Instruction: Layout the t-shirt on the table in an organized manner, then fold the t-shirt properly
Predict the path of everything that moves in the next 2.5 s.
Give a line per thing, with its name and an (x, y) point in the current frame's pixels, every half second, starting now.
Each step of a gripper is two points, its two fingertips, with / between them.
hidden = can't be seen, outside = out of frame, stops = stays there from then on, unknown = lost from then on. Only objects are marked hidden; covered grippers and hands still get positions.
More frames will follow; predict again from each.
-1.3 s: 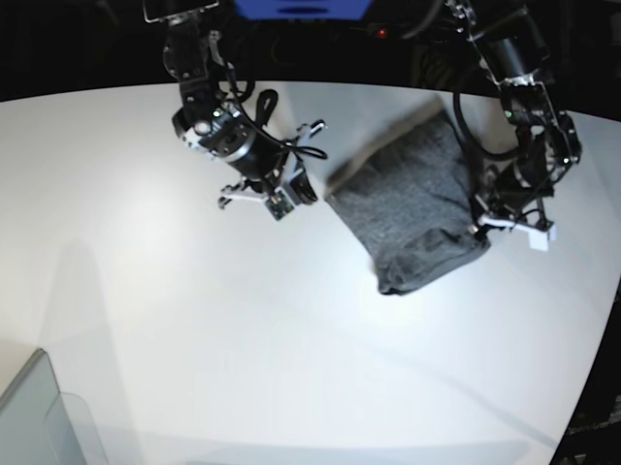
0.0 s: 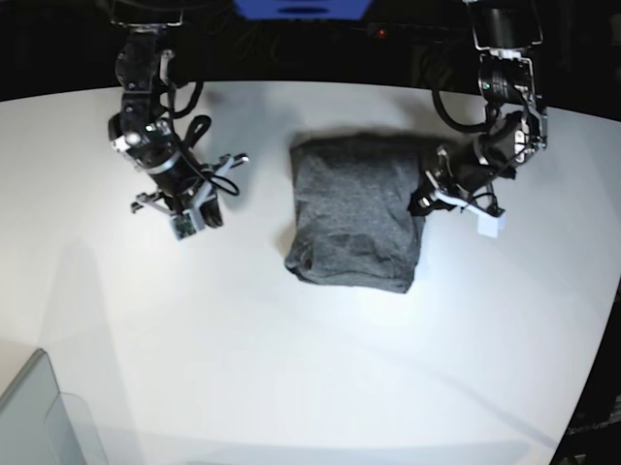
robot's left gripper: (412, 212)/(412, 212) (425, 212)/(425, 212) (514, 127)/(514, 127) (441, 30)/(441, 30) (425, 19)/(425, 19) (431, 27)/(431, 27)
robot's right gripper: (222, 220)/(221, 221) (164, 214)/(163, 215) (50, 127)/(49, 127) (102, 30)/(101, 30) outside outside

